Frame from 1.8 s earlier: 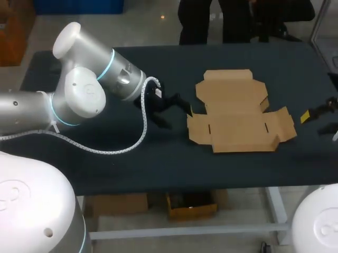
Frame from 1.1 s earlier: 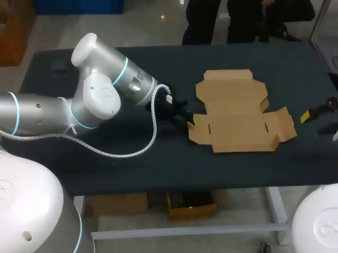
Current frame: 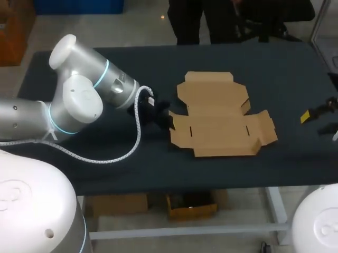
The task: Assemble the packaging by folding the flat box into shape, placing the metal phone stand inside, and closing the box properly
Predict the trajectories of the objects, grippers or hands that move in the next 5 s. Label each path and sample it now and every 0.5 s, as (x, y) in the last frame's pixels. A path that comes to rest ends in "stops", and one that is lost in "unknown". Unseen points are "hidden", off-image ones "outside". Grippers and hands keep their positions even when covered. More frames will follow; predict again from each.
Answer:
brown cardboard box: (220, 116) (202, 118) (191, 120) (187, 121) stops
robot's left gripper: (172, 126) (154, 128) (143, 129) (138, 131) (139, 132) (139, 130) (135, 117) (132, 104) (132, 103) (135, 95) (129, 85)
robot's right gripper: (315, 125) (315, 125) (311, 124) (298, 120) (295, 119) (296, 118) (295, 110) (283, 100) (283, 99) (267, 93) (248, 88)

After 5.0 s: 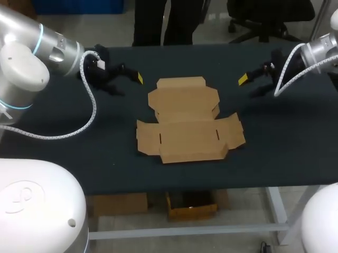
brown cardboard box: (189, 122) (189, 122) (189, 122) (189, 122) (189, 122) (189, 122) (188, 122) (187, 122) (186, 119) (186, 114) (186, 111)
robot's left gripper: (129, 85) (126, 80) (127, 78) (124, 76) (122, 75) (120, 75) (117, 76) stops
robot's right gripper: (248, 88) (245, 88) (234, 91) (229, 93) (225, 94) (223, 95) (219, 96) (215, 99) (211, 96) (213, 87) (214, 86)

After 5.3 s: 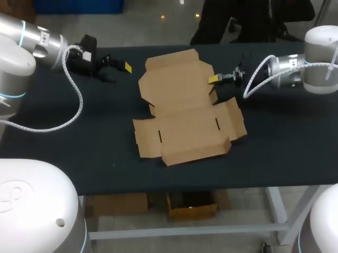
brown cardboard box: (185, 109) (185, 102) (185, 96) (184, 92) (183, 89) (182, 87) (182, 84) (182, 82) (181, 81) (182, 79) (183, 75)
robot's left gripper: (120, 74) (130, 68) (139, 66) (144, 64) (147, 61) (154, 57) (160, 57) (162, 57) stops
robot's right gripper: (213, 81) (217, 75) (217, 71) (218, 68) (215, 66) (217, 65) (217, 62) stops

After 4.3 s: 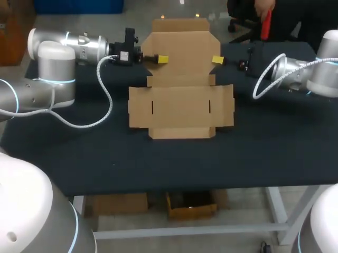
brown cardboard box: (181, 81) (182, 77) (184, 72) (185, 68) (186, 65) (186, 64) (186, 64) (187, 65) (188, 67) (188, 68) (186, 70)
robot's left gripper: (164, 58) (164, 58) (163, 53) (167, 45) (168, 41) (168, 41) (168, 41) (167, 41) (171, 45) (172, 47) (168, 50)
robot's right gripper: (216, 60) (216, 60) (224, 58) (237, 63) (239, 77) (240, 91) (240, 92) (236, 102) (230, 108) (223, 113) (216, 111)

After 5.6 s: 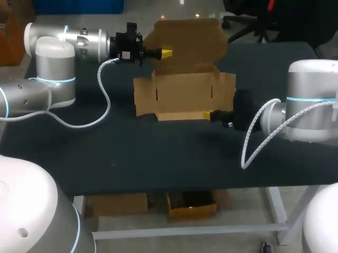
brown cardboard box: (185, 70) (185, 70) (185, 70) (185, 70) (185, 70) (185, 70) (185, 70) (186, 72) (187, 74) (188, 76) (189, 79)
robot's left gripper: (168, 51) (168, 51) (168, 51) (168, 51) (168, 51) (168, 51) (168, 51) (168, 51) (169, 55) (170, 61) (171, 68)
robot's right gripper: (208, 114) (204, 115) (193, 117) (189, 117) stops

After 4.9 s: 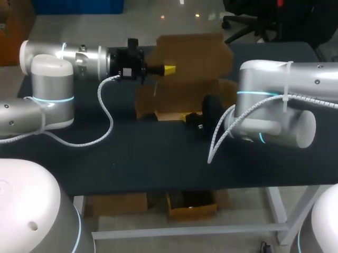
robot's left gripper: (171, 68) (171, 73) (170, 77) (170, 78) (169, 77) stops
robot's right gripper: (186, 117) (187, 117) (186, 117) (186, 117) (186, 117) (186, 117) (186, 117) (186, 117) (186, 117) (190, 119) (195, 123)

